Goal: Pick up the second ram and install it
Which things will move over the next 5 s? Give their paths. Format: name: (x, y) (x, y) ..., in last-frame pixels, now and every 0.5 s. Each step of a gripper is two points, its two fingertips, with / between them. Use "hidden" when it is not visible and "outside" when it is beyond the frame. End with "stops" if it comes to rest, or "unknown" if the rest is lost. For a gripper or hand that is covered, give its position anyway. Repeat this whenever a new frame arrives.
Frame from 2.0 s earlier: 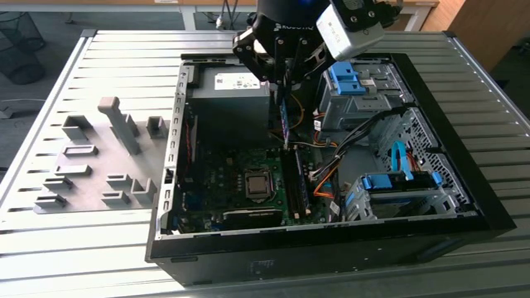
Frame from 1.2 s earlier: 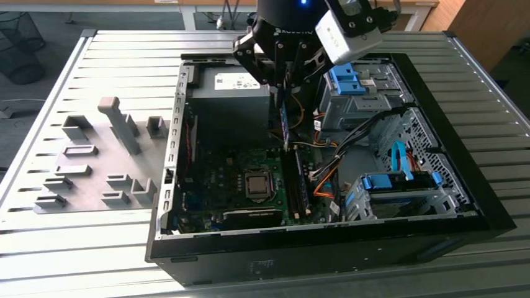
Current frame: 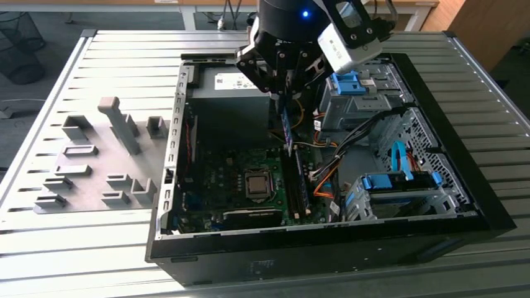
blue RAM stick: (287, 127) (287, 127) (287, 128) (287, 129) (289, 134) (292, 138) (292, 139) (293, 139) (294, 141) (295, 143) (295, 146)
black two-finger gripper: (282, 113)/(287, 113) (282, 113)/(287, 113) (282, 114)/(287, 114) (282, 116)/(287, 116) (284, 120)/(289, 120) (287, 124)/(292, 124) (288, 125)/(293, 125) (288, 125)/(293, 125) (289, 127)/(294, 127) (290, 129)/(295, 129) (291, 132)/(296, 132)

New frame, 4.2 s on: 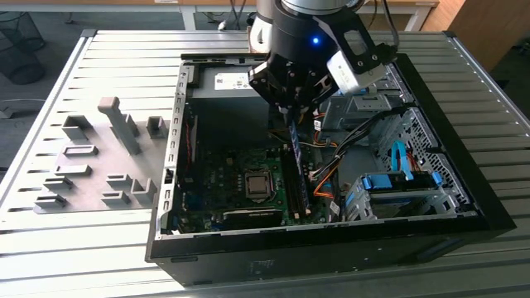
blue RAM stick: (295, 142) (295, 144) (295, 147) (296, 149) (296, 151) (296, 153) (296, 154) (296, 157) (295, 161) (295, 164) (296, 166)
black two-finger gripper: (290, 127)/(295, 127) (290, 130)/(295, 130) (291, 133)/(296, 133) (291, 136)/(296, 136) (292, 138)/(296, 138) (292, 140)/(296, 140) (292, 141)/(296, 141) (291, 145)/(296, 145) (291, 148)/(296, 148) (291, 152)/(296, 152) (292, 155)/(296, 155)

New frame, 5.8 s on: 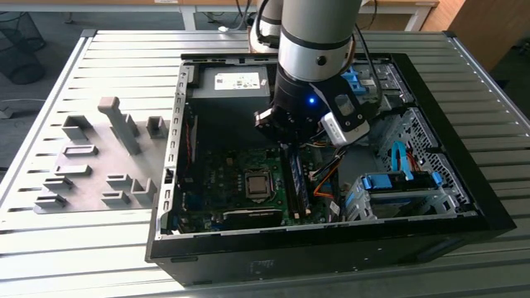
blue RAM stick: (295, 169) (295, 169) (295, 169) (295, 170) (296, 172) (296, 174) (295, 176) (294, 178) stops
black two-finger gripper: (291, 158)/(296, 158) (291, 158)/(296, 158) (291, 158)/(296, 158) (291, 159)/(296, 159) (292, 161)/(296, 161) (292, 163)/(296, 163) (291, 166)/(296, 166) (290, 168)/(295, 168) stops

